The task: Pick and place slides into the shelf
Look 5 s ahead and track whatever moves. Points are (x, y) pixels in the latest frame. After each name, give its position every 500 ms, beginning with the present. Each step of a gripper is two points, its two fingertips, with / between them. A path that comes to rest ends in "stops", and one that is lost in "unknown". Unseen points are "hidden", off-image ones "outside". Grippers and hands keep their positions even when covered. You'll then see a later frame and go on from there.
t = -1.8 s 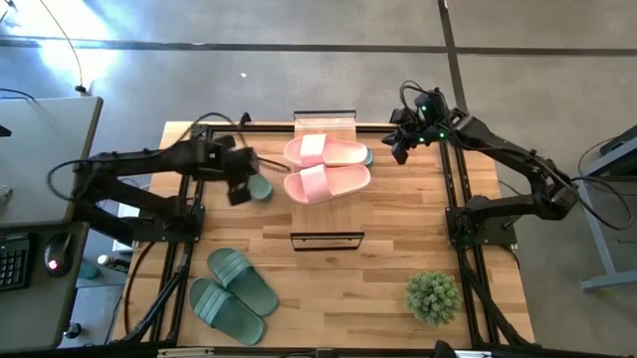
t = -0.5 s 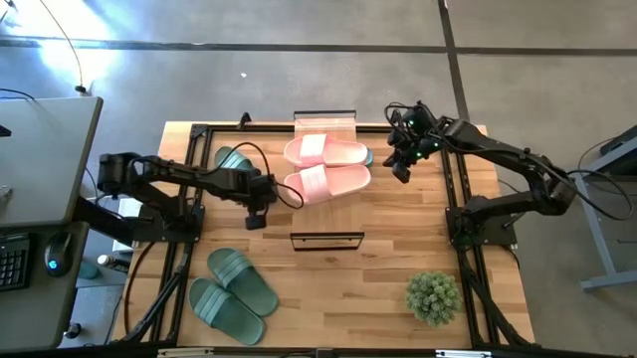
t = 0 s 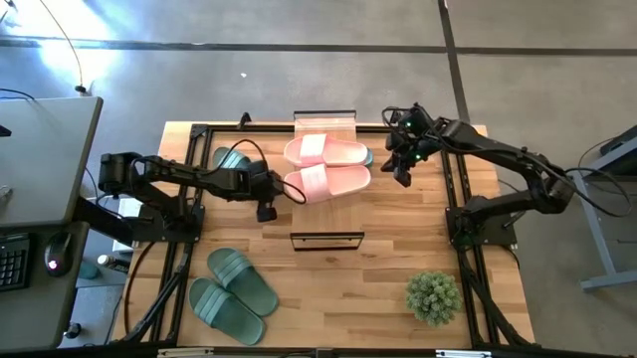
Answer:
robot's left gripper: (275, 191)/(275, 192) (273, 190)/(273, 190) (253, 189)/(253, 189) (256, 193)/(256, 193) (264, 189)/(264, 189) (264, 189)/(264, 189) (246, 173)/(246, 173) (218, 170)/(218, 170) stops
robot's right gripper: (381, 171)/(381, 171) (378, 179)/(378, 179) (373, 180)/(373, 180) stops

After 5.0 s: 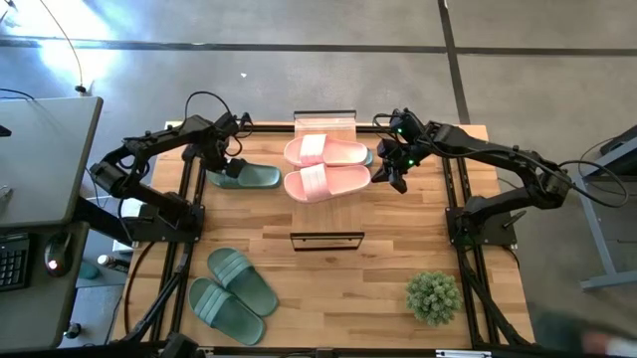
teal slide sandal: (243, 175) (257, 176) (268, 176) (271, 177) (274, 177) (274, 177) (274, 177) (274, 177) (272, 179) (269, 183) (266, 186)
robot's left gripper: (217, 173)/(217, 173) (232, 174)/(232, 174) (245, 171)/(245, 171) (244, 172)/(244, 172) (240, 169)/(240, 169) (241, 159)/(241, 159) stops
robot's right gripper: (372, 181)/(372, 181) (374, 176)/(374, 176) (393, 156)/(393, 156) (387, 156)/(387, 156) (380, 165)/(380, 165) (381, 161)/(381, 161) (381, 161)/(381, 161) (379, 147)/(379, 147) (374, 150)/(374, 150) (370, 156)/(370, 156) (367, 163)/(367, 163)

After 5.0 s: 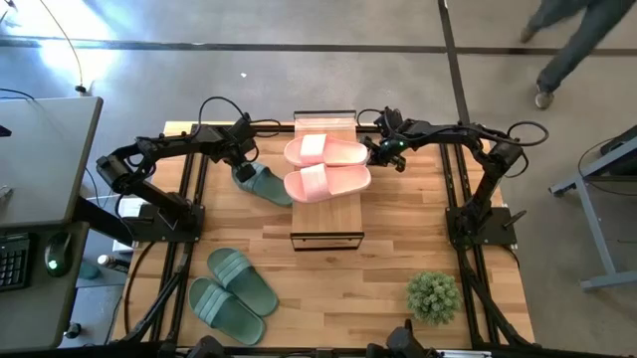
teal slide sandal: (266, 186) (271, 192) (276, 197) (275, 197) (275, 196) (275, 196) (275, 196) (275, 196) (275, 196) (274, 194) (273, 188)
robot's left gripper: (239, 160)/(239, 160) (244, 167)/(244, 167) (248, 175)/(248, 175) (248, 172)/(248, 172) (247, 166)/(247, 166) (246, 199)/(246, 199) (259, 219)/(259, 219) (272, 222)/(272, 222) (283, 216)/(283, 216) (288, 212)/(288, 212) (291, 203)/(291, 203)

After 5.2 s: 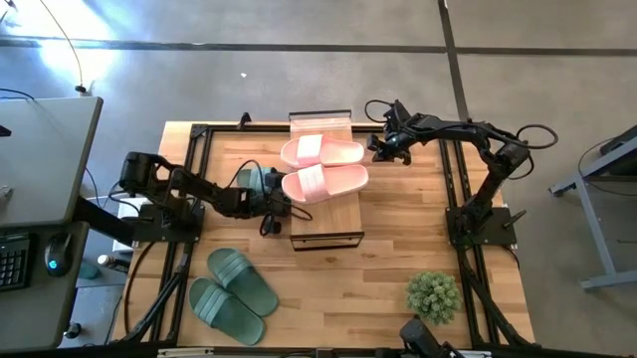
robot's right gripper: (372, 160)/(372, 160) (382, 168)/(382, 168) (371, 187)/(371, 187) (361, 189)/(361, 189) (361, 193)/(361, 193) (357, 191)/(357, 191) (363, 178)/(363, 178) (362, 181)/(362, 181) (359, 191)/(359, 191) (353, 189)/(353, 189) (354, 177)/(354, 177)

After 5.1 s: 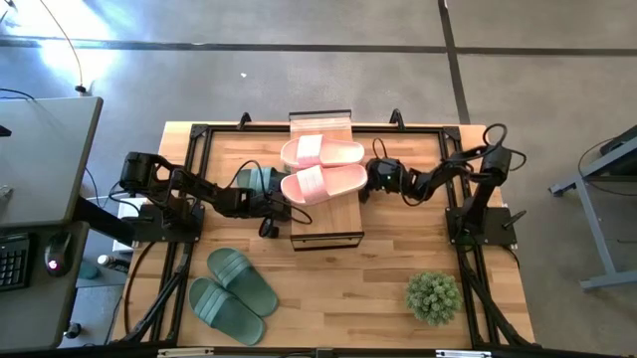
teal slide sandal: (273, 185) (273, 185) (274, 184) (274, 184) (276, 184) (281, 183) (286, 182) stops
robot's left gripper: (291, 208)/(291, 208) (292, 208)/(292, 208) (286, 203)/(286, 203) (266, 197)/(266, 197) (239, 194)/(239, 194) (251, 194)/(251, 194) (265, 194)/(265, 194) (256, 192)/(256, 192) (236, 190)/(236, 190) (239, 190)/(239, 190) (248, 189)/(248, 189)
robot's right gripper: (354, 174)/(354, 174) (357, 166)/(357, 166) (355, 168)/(355, 168) (353, 172)/(353, 172) (354, 173)/(354, 173) (354, 173)/(354, 173) (354, 174)/(354, 174) (358, 173)/(358, 173) (362, 165)/(362, 165) (365, 161)/(365, 161) (367, 159)/(367, 159)

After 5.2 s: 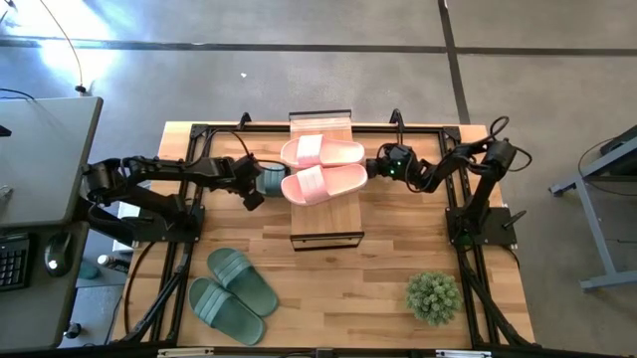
teal slide sandal: (290, 183) (295, 183) (300, 183) (305, 183) (309, 182) (313, 182) (317, 182) hidden hidden hidden hidden
robot's left gripper: (251, 186)/(251, 186) (259, 187)/(259, 187) (268, 188)/(268, 188) (274, 191)/(274, 191) (276, 190)/(276, 190) (284, 185)/(284, 185) (284, 189)/(284, 189) stops
robot's right gripper: (365, 161)/(365, 161) (360, 162)/(360, 162) (360, 163)/(360, 163) (360, 163)/(360, 163) (360, 164)/(360, 164) (359, 165)/(359, 165) (359, 165)/(359, 165) (362, 164)/(362, 164) (371, 169)/(371, 169) (379, 190)/(379, 190) (372, 197)/(372, 197)

